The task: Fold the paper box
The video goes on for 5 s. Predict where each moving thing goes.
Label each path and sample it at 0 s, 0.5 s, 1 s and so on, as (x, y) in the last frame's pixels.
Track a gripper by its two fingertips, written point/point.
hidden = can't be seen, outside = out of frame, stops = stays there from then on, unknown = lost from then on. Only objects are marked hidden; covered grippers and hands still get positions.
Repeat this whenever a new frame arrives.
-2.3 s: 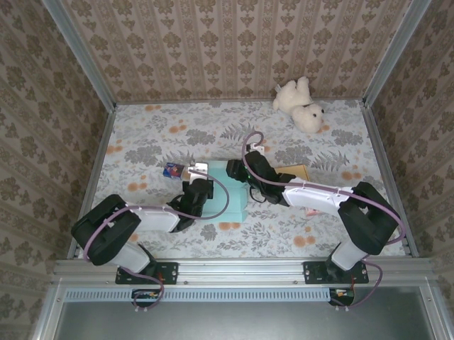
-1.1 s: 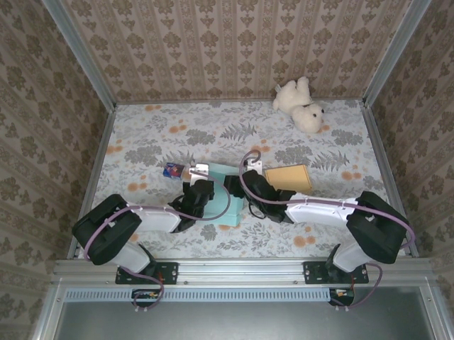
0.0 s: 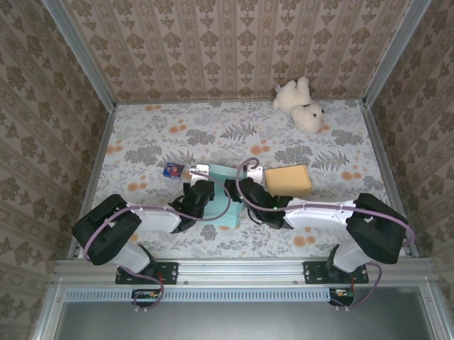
robot's right gripper: (230, 181)/(244, 182) (241, 188)/(257, 186) (233, 201)/(247, 198) (229, 188)/(243, 185) (236, 185)/(249, 183) (224, 185)/(237, 181) (227, 188)/(240, 184) (232, 199)/(245, 196) (232, 199)/(245, 196) (243, 194)/(256, 189) (265, 174)/(278, 171)

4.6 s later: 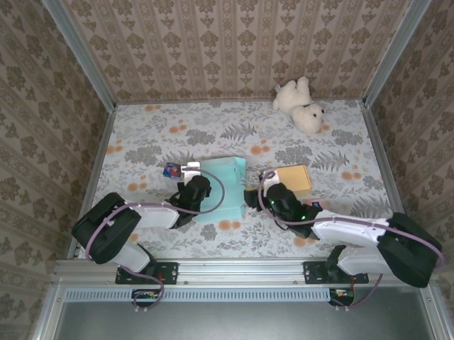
robot's right gripper: (247, 189)/(260, 185) (263, 174)/(276, 172) (251, 177)/(263, 172) (245, 177)/(257, 172) (241, 174)/(253, 169) (236, 177)/(246, 172) (232, 177)/(238, 172) (231, 176)/(238, 171) (232, 172)/(238, 169) (234, 168)/(238, 166) (242, 164)/(248, 164)

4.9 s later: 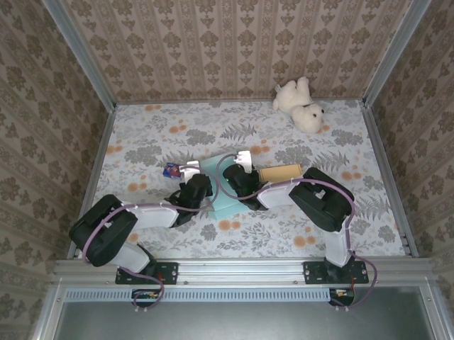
teal paper box: (226, 186) (223, 186) (220, 186) (219, 186) (220, 187) (219, 188) (219, 191) (226, 195) (226, 195) stops
robot's left gripper: (199, 176)/(199, 175) (200, 176)/(201, 176) (192, 176)/(192, 176) (191, 176)/(192, 176) (192, 177)/(193, 176) (193, 177)/(194, 176) (195, 177)/(196, 177) (206, 177)/(206, 177) (208, 172)/(208, 172) (196, 168)/(208, 169) (173, 192)/(188, 189)
robot's right gripper: (242, 164)/(247, 164) (243, 165)/(249, 164) (234, 170)/(244, 169) (226, 162)/(236, 158) (232, 160)/(238, 158) (232, 163)/(240, 161) (238, 167)/(249, 164) (242, 162)/(254, 159) (237, 165)/(248, 161) (238, 164)/(249, 162) (243, 163)/(255, 162)

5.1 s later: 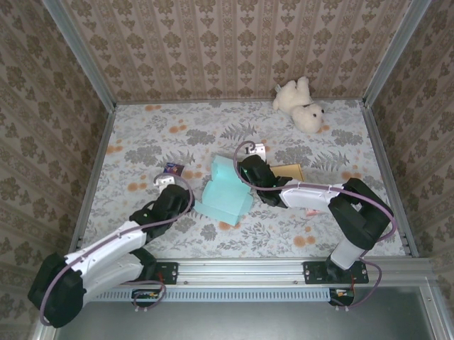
teal paper box: (226, 191) (226, 191) (227, 191) (228, 190) (229, 188) (229, 186) (224, 181) (209, 168) (199, 137) (204, 142) (206, 194)
robot's left gripper: (173, 196)/(187, 193) (177, 212)/(190, 208) (187, 210)/(196, 207) (196, 213)/(206, 209) (201, 211)/(210, 207) (205, 199)/(209, 197) (204, 194)/(204, 194) (181, 177)/(181, 177) (172, 143)/(173, 143) (198, 128)/(198, 128) (210, 174)/(210, 174)
robot's right gripper: (243, 163)/(255, 162) (244, 163)/(255, 162) (244, 163)/(256, 162) (245, 162)/(257, 162) (246, 162)/(258, 162) (246, 162)/(258, 162) (246, 165)/(259, 164) (256, 144)/(284, 140) (269, 173)/(296, 163) (279, 168)/(307, 161) (293, 164)/(322, 162)

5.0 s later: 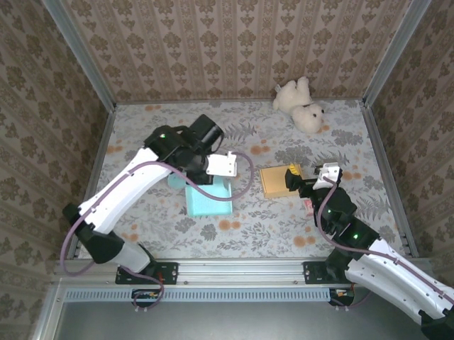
teal paper box: (206, 193) (213, 197) (220, 192) (220, 193) (220, 193) (220, 193) (220, 193) (220, 192) (221, 187) (220, 182) (220, 178)
robot's left gripper: (210, 172)/(210, 173) (222, 179)/(222, 179) (233, 164)/(233, 177) (206, 154)/(220, 165) (175, 180)/(192, 182) (174, 183)/(191, 185) (180, 182)/(196, 185) (187, 183)/(197, 185) (194, 181)/(196, 182) (193, 183)/(193, 183) (199, 182)/(199, 182)
robot's right gripper: (293, 164)/(322, 162) (294, 164)/(323, 162) (292, 164)/(321, 163) (286, 167)/(314, 164) (273, 174)/(299, 168) (268, 183)/(289, 181) (255, 188)/(274, 184) (240, 188)/(258, 181) (234, 190)/(251, 182) (231, 194)/(247, 184) (252, 170)/(271, 162)

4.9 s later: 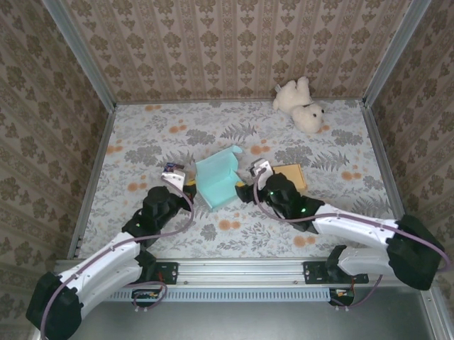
teal paper box: (219, 178) (224, 178) (220, 183) (219, 183) (220, 185) (225, 185) (232, 183) (238, 179) (237, 181) (237, 184) (235, 185)
robot's left gripper: (194, 181)/(194, 181) (204, 181)/(204, 181) (193, 173)/(199, 176) (186, 178)/(198, 182) (191, 178)/(197, 180) (197, 179)/(197, 179) (211, 168)/(211, 168) (214, 171)/(214, 171) (213, 169)/(213, 169) (214, 171)/(214, 171) (219, 162)/(219, 162)
robot's right gripper: (239, 182)/(256, 172) (267, 157)/(287, 152) (253, 153)/(272, 148) (251, 155)/(269, 149) (248, 158)/(265, 151) (243, 160)/(259, 152) (255, 174)/(272, 170) (262, 182)/(279, 180) (260, 180)/(272, 175) (253, 174)/(260, 170) (240, 182)/(248, 178)

